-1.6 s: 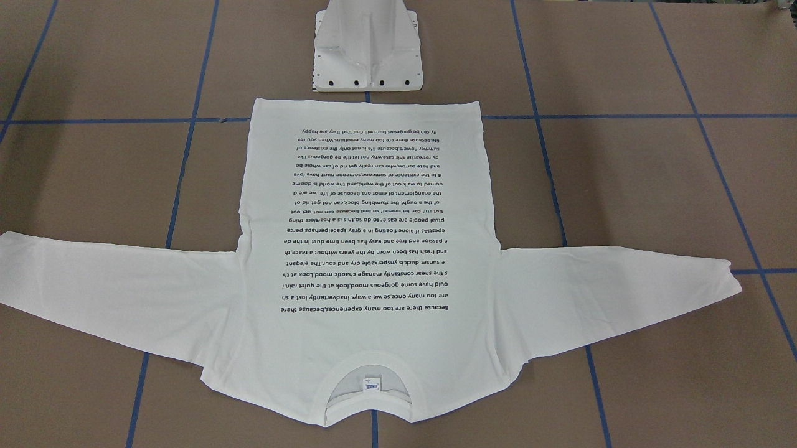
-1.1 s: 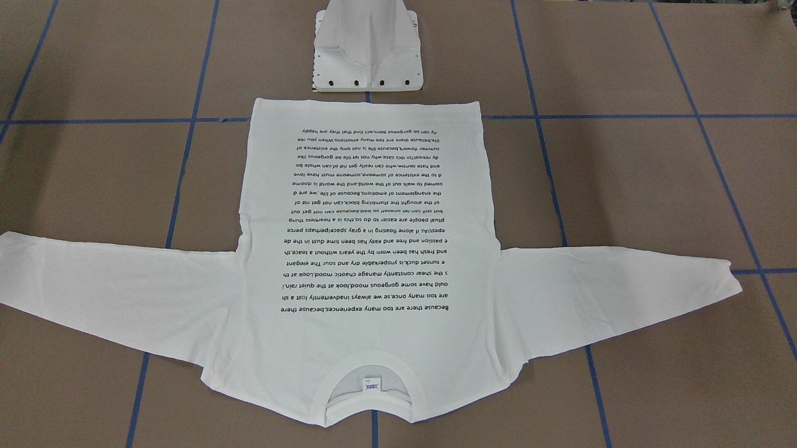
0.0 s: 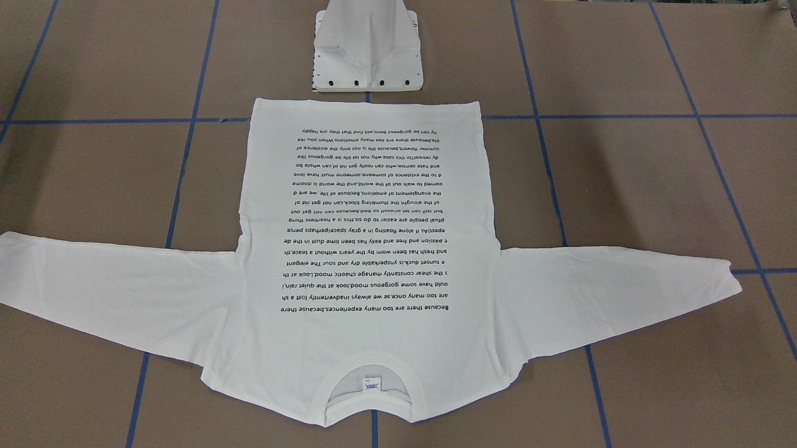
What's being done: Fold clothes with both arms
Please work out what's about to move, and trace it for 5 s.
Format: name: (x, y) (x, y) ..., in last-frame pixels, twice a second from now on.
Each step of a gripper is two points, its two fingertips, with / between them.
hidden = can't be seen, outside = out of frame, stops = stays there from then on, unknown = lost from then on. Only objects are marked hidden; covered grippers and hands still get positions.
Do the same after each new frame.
white long-sleeved shirt with black text: (362, 274) (362, 274) (362, 274) (362, 274) (362, 274) (362, 274) (362, 274) (362, 274) (361, 275) (370, 274) (381, 272)
robot's right gripper: outside outside outside outside (10, 268)/outside (8, 269)/outside outside outside outside (46, 279)/(44, 279) (201, 262)/(199, 263)

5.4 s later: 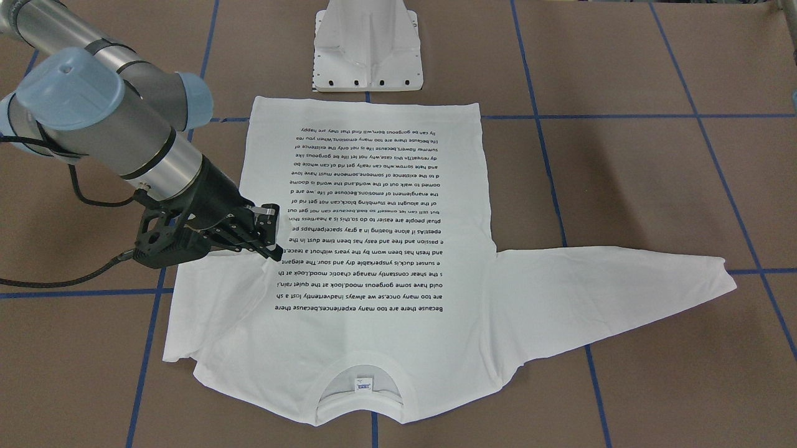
robot's left gripper: outside outside outside outside outside outside outside outside (785, 260)/(742, 256) (748, 260)/(711, 264) (744, 261)/(708, 268)
robot's right gripper: (277, 256)/(275, 257) (358, 236)/(356, 237) (405, 229)/(403, 229) (438, 222)/(436, 223) (443, 220)/(441, 220) (466, 248)/(463, 249) (499, 255)/(468, 263) (498, 246)/(447, 256) (435, 235)/(382, 235) (277, 222)/(219, 226) (160, 212)/(96, 223)

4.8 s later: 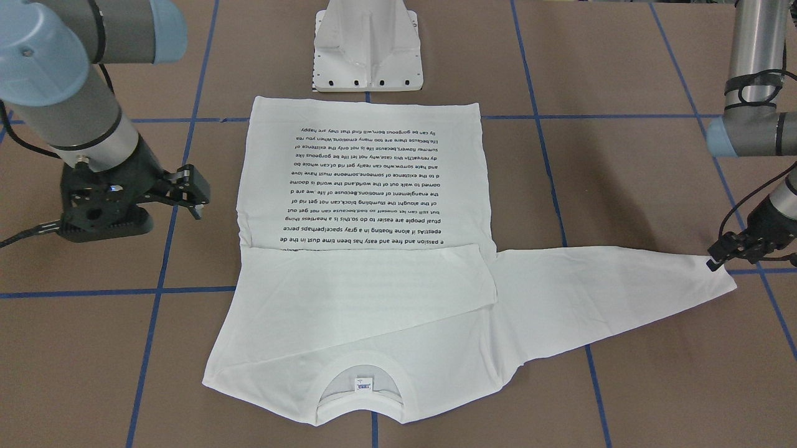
white long-sleeved shirt with black text: (396, 270) (396, 270) (396, 270) (396, 270) (395, 270) (393, 270) (377, 268) (368, 266) (361, 264) stops
robot's left gripper: (747, 261)/(710, 267) (739, 262)/(702, 268) (729, 263)/(696, 268) (714, 268)/(702, 270) (702, 268)/(700, 268) (675, 271)/(673, 272) (560, 266)/(558, 266) (402, 221)/(400, 221) (308, 175)/(305, 176) (305, 209)/(303, 209) (283, 189)/(281, 190)
robot's right gripper: (194, 214)/(132, 223) (137, 212)/(73, 223) (133, 212)/(68, 223) (132, 212)/(67, 223) (123, 208)/(58, 219) (74, 192)/(9, 203) (25, 182)/outside (19, 183)/outside (18, 184)/outside (18, 187)/outside (19, 194)/outside

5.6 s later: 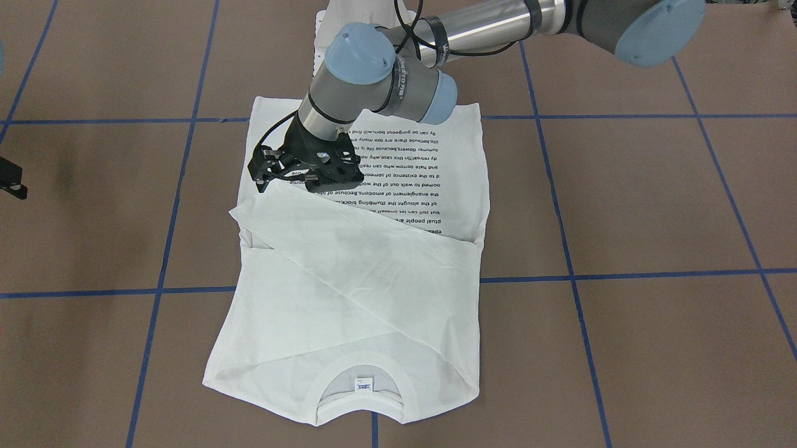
robot's left gripper: (305, 184)/(264, 187) (372, 172)/(330, 171) (462, 133)/(421, 126) (512, 121)/(472, 115) (526, 122)/(485, 118) stops
robot's right gripper: (24, 195)/outside (72, 198)/(21, 204) (167, 171)/(123, 174) (243, 126)/(203, 127) (275, 102)/(238, 102) (272, 103)/(236, 102) (275, 103)/(245, 102) (273, 105)/(244, 103) (271, 106)/(244, 104) stops

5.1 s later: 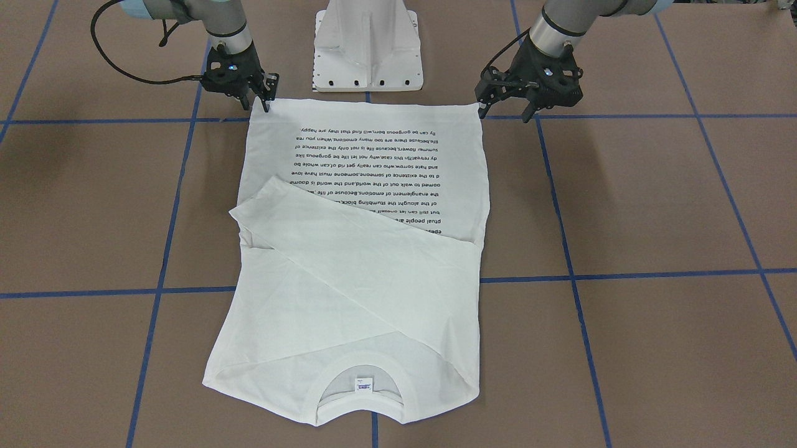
robot's left gripper: (522, 120)/(482, 116) (521, 120)/(481, 115) (519, 119)/(479, 115) (516, 119)/(476, 114) (516, 119)/(476, 114) (515, 118)/(476, 114) (491, 103)/(455, 104) (478, 100)/(447, 105) (483, 107)/(453, 112) (485, 110)/(458, 115) (480, 113)/(463, 115)
robot's right gripper: (267, 110)/(247, 108) (270, 108)/(260, 107) (270, 109)/(260, 108) (268, 112)/(256, 111) (265, 113)/(257, 112) (265, 110)/(264, 109) stops

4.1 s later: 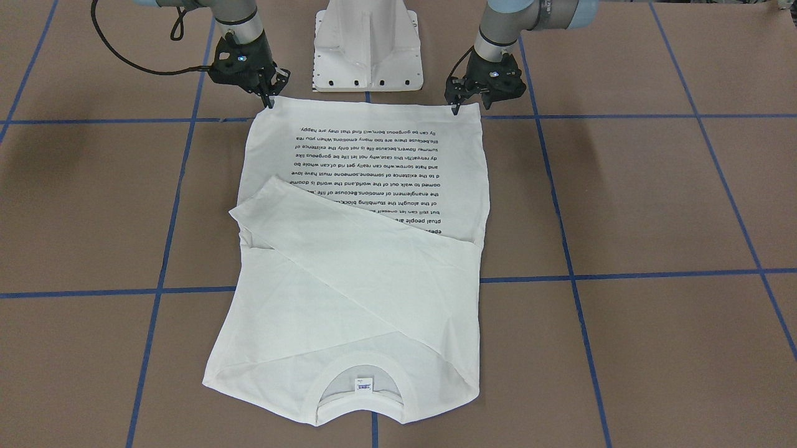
white long-sleeved shirt with black text: (356, 263) (356, 263) (356, 263) (356, 263) (362, 231) (368, 199) (372, 193) (375, 212) (378, 231) (379, 240) (380, 245)
robot's left gripper: (485, 108)/(455, 112) (485, 111)/(458, 115) (477, 113)/(465, 115) (468, 110)/(467, 110) (472, 87)/(471, 87) (470, 41)/(469, 41) outside (480, 32)/(479, 32) (506, 105)/(505, 105) (522, 177)/(520, 177) (528, 235)/(527, 236)
robot's right gripper: (270, 107)/(269, 107) (269, 108)/(268, 108) (269, 109)/(267, 109) (268, 110)/(267, 110) (264, 99)/(263, 99) (248, 59)/(247, 59) (243, 35)/(241, 36) (242, 83)/(241, 83) (229, 156)/(228, 156) (232, 232)/(231, 232) (236, 264)/(235, 264)

